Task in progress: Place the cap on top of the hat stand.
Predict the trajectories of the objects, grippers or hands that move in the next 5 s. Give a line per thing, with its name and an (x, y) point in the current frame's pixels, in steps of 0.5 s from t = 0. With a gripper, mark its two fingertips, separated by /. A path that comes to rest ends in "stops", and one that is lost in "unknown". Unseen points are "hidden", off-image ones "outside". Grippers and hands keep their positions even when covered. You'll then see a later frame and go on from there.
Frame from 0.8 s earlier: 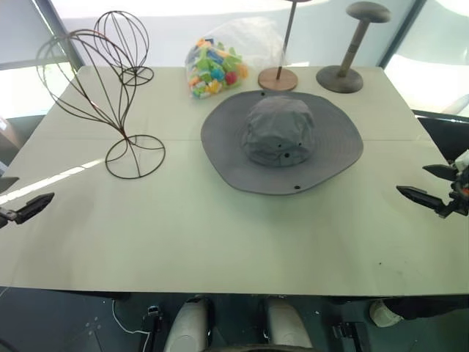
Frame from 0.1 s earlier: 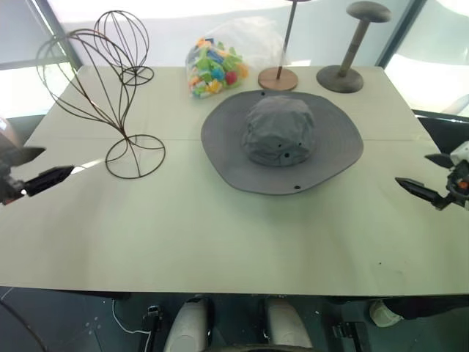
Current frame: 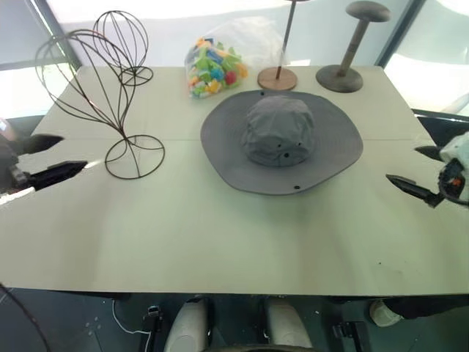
gray wide-brimmed hat: (281, 142) (281, 142) (280, 139) (278, 137) (257, 101) (220, 32) (134, 1) (56, 16) (52, 67) (60, 95) (66, 101)
left gripper: (64, 138)/(88, 162) (157, 157)/(160, 195) (167, 156)/(170, 193) (177, 155)/(180, 191) (174, 147)/(180, 181) outside outside outside outside outside outside
right gripper: (414, 149)/(386, 175) (347, 166)/(331, 204) (325, 169)/(315, 194) (303, 171)/(299, 184) (293, 159)/(292, 162) outside outside (79, 16)/(79, 20) (86, 82)/(87, 86) (93, 107)/(94, 111) (103, 116)/(105, 120)

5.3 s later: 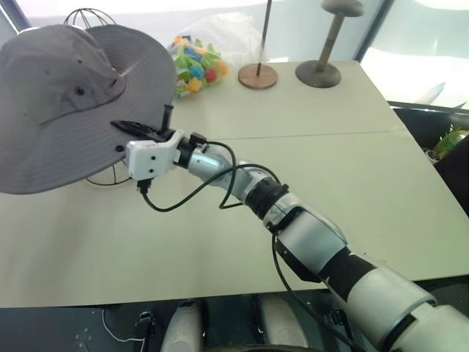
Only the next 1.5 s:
gray wide-brimmed hat: (70, 103) (74, 108) (78, 107) (83, 106)
right gripper: (111, 122)/(112, 125) (120, 120)/(121, 132) (166, 105)/(166, 150) (245, 67)/(240, 114)

